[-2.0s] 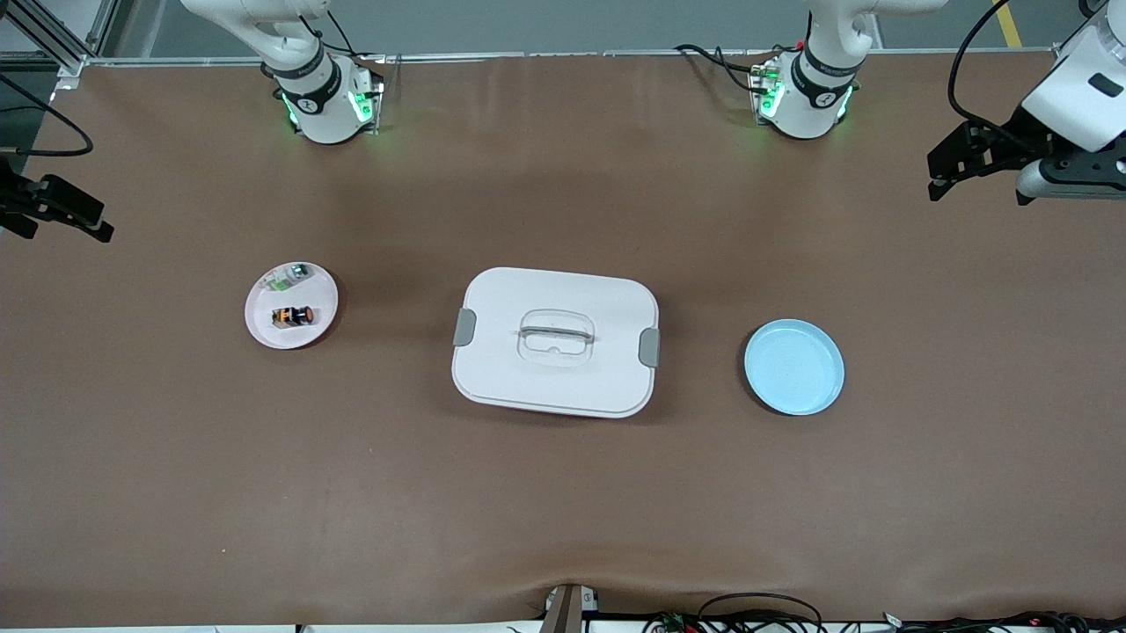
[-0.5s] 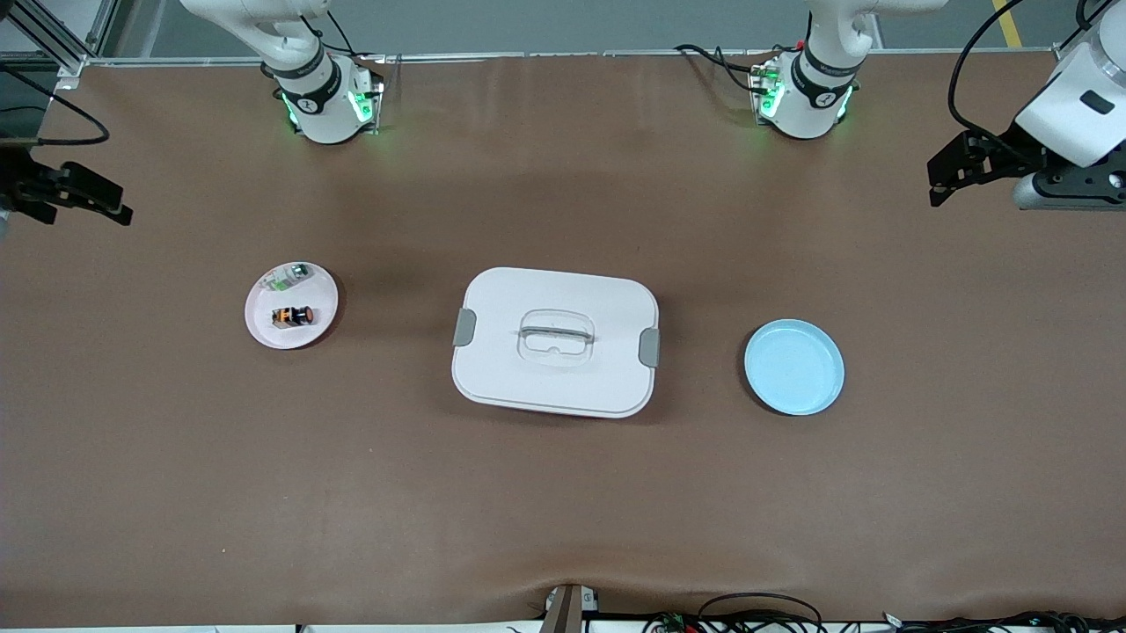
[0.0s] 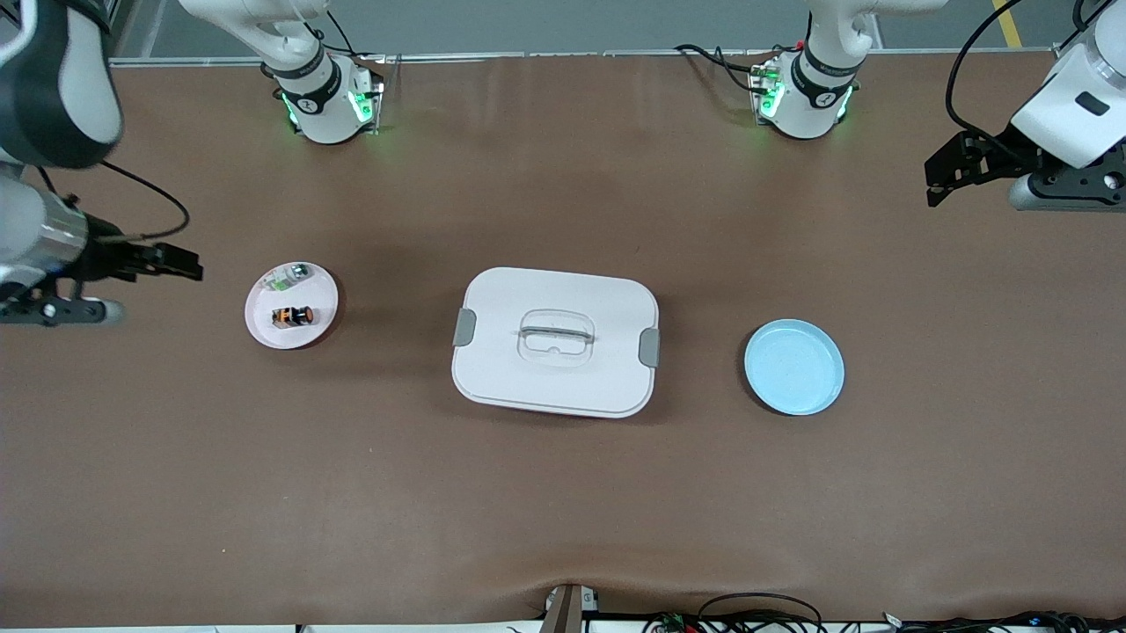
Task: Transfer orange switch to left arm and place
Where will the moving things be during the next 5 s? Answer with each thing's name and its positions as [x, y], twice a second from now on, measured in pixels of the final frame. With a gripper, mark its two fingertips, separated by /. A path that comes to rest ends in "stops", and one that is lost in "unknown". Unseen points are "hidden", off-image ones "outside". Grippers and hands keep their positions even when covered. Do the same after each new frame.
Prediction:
orange and black switch: [292, 316] [292, 316] [292, 316] [292, 316] [292, 316] [292, 316] [292, 316] [292, 316] [292, 316] [283, 303] [282, 284]
robot's right gripper: [137, 275]/[198, 274] [206, 310]/[258, 308] [253, 310]/[300, 305] [262, 315]/[306, 308] [260, 320]/[304, 311] [265, 321]/[309, 313] [269, 321]/[312, 313] [273, 321]/[310, 314] [276, 321]/[309, 314] [257, 312]/[291, 304] [249, 286]/[288, 282]

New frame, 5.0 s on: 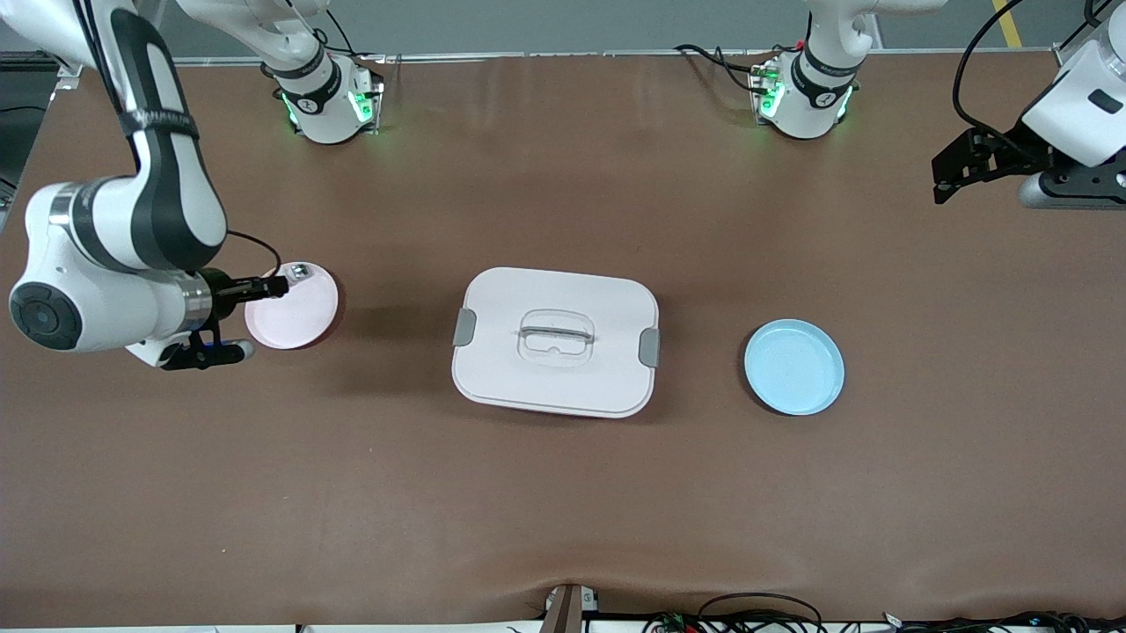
orange and black switch: [274, 287] [386, 251] [500, 243] [550, 246] [563, 250] [577, 253] [585, 252] stops
robot's left gripper: [940, 197]/[1021, 200] [878, 181]/[954, 189] [809, 153]/[876, 174] [748, 167]/[812, 192] [707, 192]/[764, 224] [674, 212]/[727, 243] [637, 232]/[688, 254] [613, 263]/[663, 277] [586, 262]/[634, 276] [575, 267]/[613, 277] [575, 271]/[597, 276]
robot's right gripper: [247, 288]/[285, 284] [364, 237]/[404, 247] [486, 224]/[518, 249] [558, 239]/[581, 274] [576, 241]/[597, 277] [588, 245]/[604, 286] [596, 244]/[612, 285] stops

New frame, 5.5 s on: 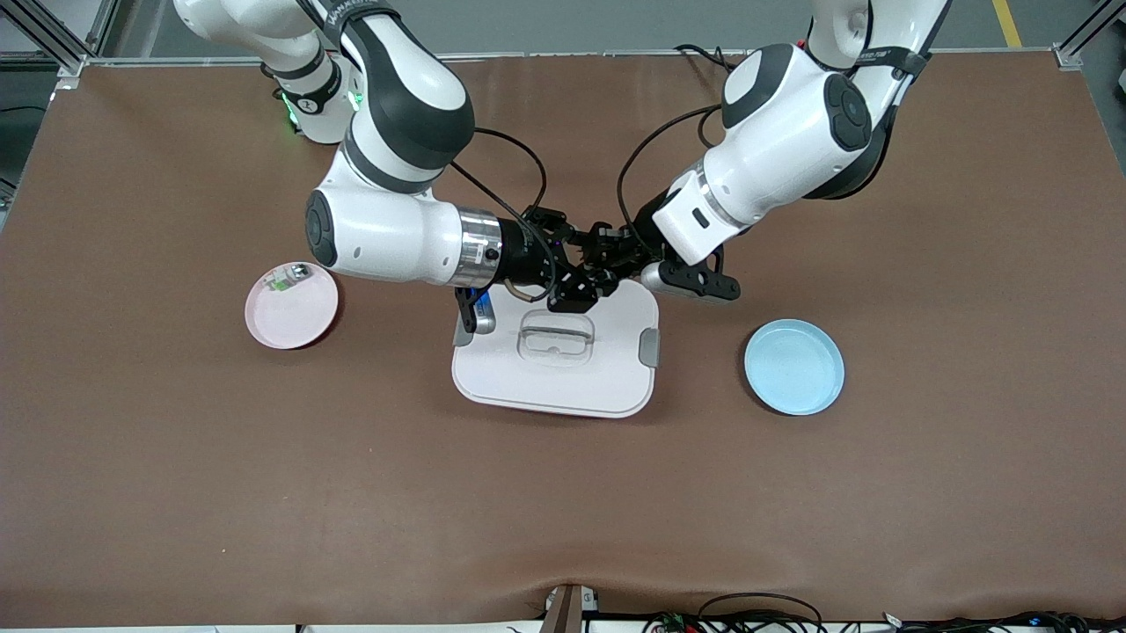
orange and black switch: [591, 251] hidden hidden [788, 333] [794, 358] [794, 363] [795, 367] stops
robot's left gripper: [581, 274]/[604, 279] [615, 282]/[640, 288] [710, 303]/[735, 313] [768, 327]/[788, 344] [766, 349]/[780, 368] [782, 354]/[791, 374] [786, 357]/[792, 377] [794, 361]/[800, 382] [793, 356]/[815, 398] [805, 346]/[848, 385] [838, 322]/[902, 343]
robot's right gripper: [596, 243]/[614, 288] [592, 238]/[613, 292] [570, 247]/[593, 298] [498, 240]/[528, 278] [387, 242]/[431, 265] [319, 254]/[372, 265] [245, 262]/[301, 267] [154, 250]/[211, 250] [131, 230]/[191, 231] [114, 218]/[177, 218] [79, 235]/[146, 237]

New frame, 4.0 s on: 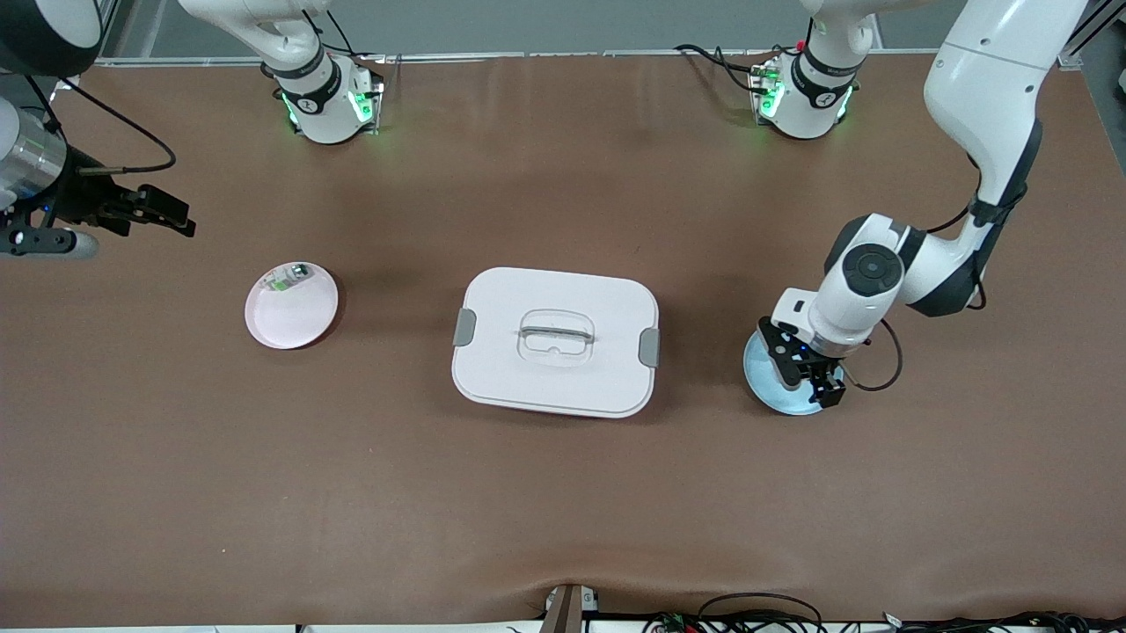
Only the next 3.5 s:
robot's left gripper: [793, 356]/[814, 398] [804, 346]/[846, 386] [837, 323]/[901, 345] [888, 290]/[963, 300] [938, 237]/[1024, 240] [959, 189]/[1041, 190] [958, 193]/[1038, 191] [944, 193]/[1020, 190]
robot's right gripper: [132, 231]/[191, 231] [114, 218]/[178, 217] [80, 235]/[147, 236] [79, 240]/[147, 242] [77, 240]/[144, 242] [80, 242]/[148, 243] [60, 243]/[130, 245] [41, 241]/[113, 244]

